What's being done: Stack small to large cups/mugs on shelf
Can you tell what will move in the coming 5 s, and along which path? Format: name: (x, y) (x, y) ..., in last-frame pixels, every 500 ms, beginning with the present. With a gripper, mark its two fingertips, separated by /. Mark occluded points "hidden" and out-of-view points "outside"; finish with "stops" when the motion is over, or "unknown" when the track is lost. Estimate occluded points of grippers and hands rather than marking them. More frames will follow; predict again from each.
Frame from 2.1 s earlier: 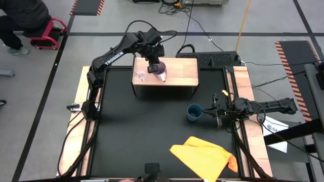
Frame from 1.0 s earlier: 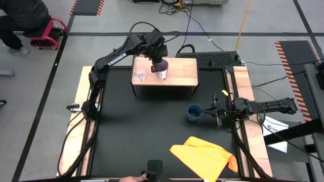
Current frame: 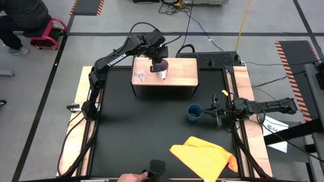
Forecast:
left gripper: (159, 67)/(157, 68) (159, 67)/(157, 68) (159, 67)/(157, 68) (159, 67)/(157, 68) (159, 69)/(158, 70) (160, 69)/(158, 70) (160, 68)/(157, 71) (161, 64)/(158, 67) (157, 60)/(156, 62) (148, 64)/(149, 66) (147, 75)/(147, 76)

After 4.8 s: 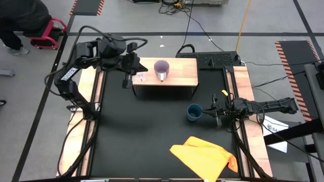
left gripper: (147, 69)/(148, 70) (147, 81)/(147, 82) (141, 89)/(141, 90) (135, 90)/(134, 91) (116, 72)/(115, 73) (105, 79)/(105, 80) (118, 87)/(118, 88) (126, 92)/(126, 93) (129, 96)/(129, 97) (129, 105)/(129, 106) (129, 110)/(129, 111)

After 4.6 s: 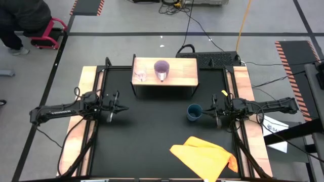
left gripper: (129, 108)/(129, 109) (129, 111)/(129, 112) (129, 114)/(129, 115) stops
right gripper: (201, 111)/(201, 112) (202, 111)/(202, 112) (202, 111)/(202, 112) (203, 109)/(203, 110) (205, 106)/(205, 107) (202, 107)/(202, 108) (199, 107)/(199, 110) (197, 108)/(198, 113) (196, 108)/(197, 114) stops

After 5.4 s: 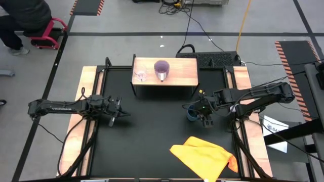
right gripper: (193, 109)/(195, 116) (192, 110)/(194, 117) (192, 110)/(194, 117) (193, 112)/(194, 116) (193, 113)/(193, 115) (193, 113)/(194, 115) (193, 112)/(194, 114) (193, 112)/(193, 114) (196, 110)/(197, 112) (201, 110)/(201, 112) (204, 112)/(205, 114)

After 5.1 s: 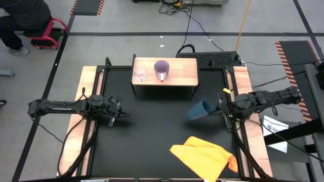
blue cup: (199, 109) (197, 113) (195, 115) (193, 116) (194, 115) (195, 108) (195, 99) (195, 86) (194, 72) (192, 60) (190, 53)
right gripper: (205, 113)/(206, 114) (204, 116)/(205, 118) (202, 118)/(203, 120) (201, 119)/(202, 120) (202, 117)/(202, 119) (203, 111)/(203, 113) (204, 103)/(204, 104) (203, 90)/(202, 91) (201, 77)/(201, 78) (197, 64)/(196, 65) (194, 56)/(193, 58)

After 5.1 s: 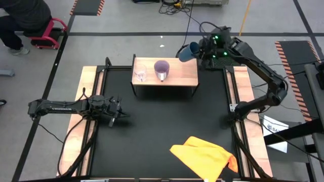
blue cup: (189, 52) (188, 55) (187, 58) (187, 63) (186, 66) (186, 68) stops
right gripper: (193, 55)/(192, 56) (191, 55)/(190, 57) (190, 58)/(189, 60) (189, 62)/(188, 64) (189, 65)/(188, 67) (188, 67)/(188, 69) (187, 69)/(186, 71) (186, 68)/(185, 70) (186, 67)/(185, 71) (189, 66)/(188, 71) (198, 67)/(197, 71)

